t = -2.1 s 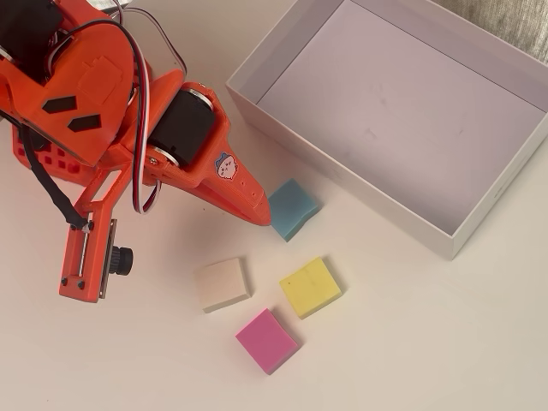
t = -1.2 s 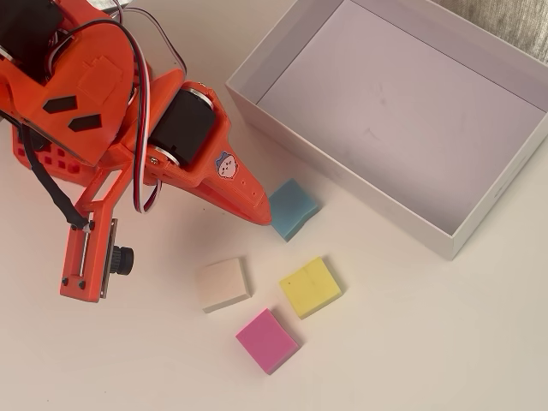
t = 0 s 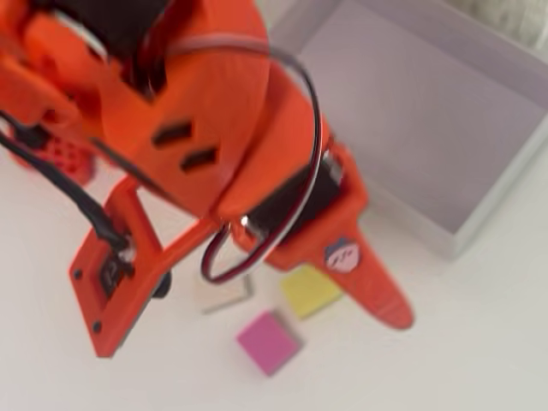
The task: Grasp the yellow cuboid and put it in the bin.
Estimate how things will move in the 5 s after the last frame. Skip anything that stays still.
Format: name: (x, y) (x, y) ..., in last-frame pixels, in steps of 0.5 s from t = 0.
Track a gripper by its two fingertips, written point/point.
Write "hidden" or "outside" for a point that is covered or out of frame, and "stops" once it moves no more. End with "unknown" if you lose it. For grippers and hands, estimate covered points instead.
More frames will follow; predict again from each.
yellow cuboid: (311, 287) (311, 287) hidden hidden (311, 287) (310, 285) (370, 314) (405, 159) (391, 68) (373, 111) (370, 119)
gripper: (349, 234)/(397, 308) (301, 265)/(340, 335) (307, 275)/(344, 343) (304, 267)/(342, 332) (300, 262)/(338, 324) (299, 262)/(320, 294) (334, 312)/(349, 333) (437, 81)/(466, 69) (345, 88)/(379, 73) (433, 77)/outside (244, 287)/(254, 268)

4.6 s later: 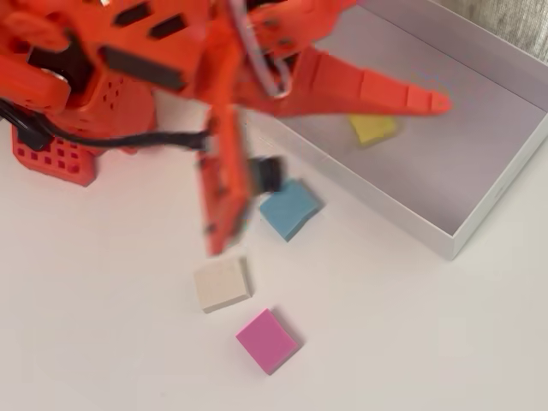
gripper: (441, 114)/outside (224, 286)/(244, 294) (201, 262)/(225, 284) (199, 258)/(199, 258) stops

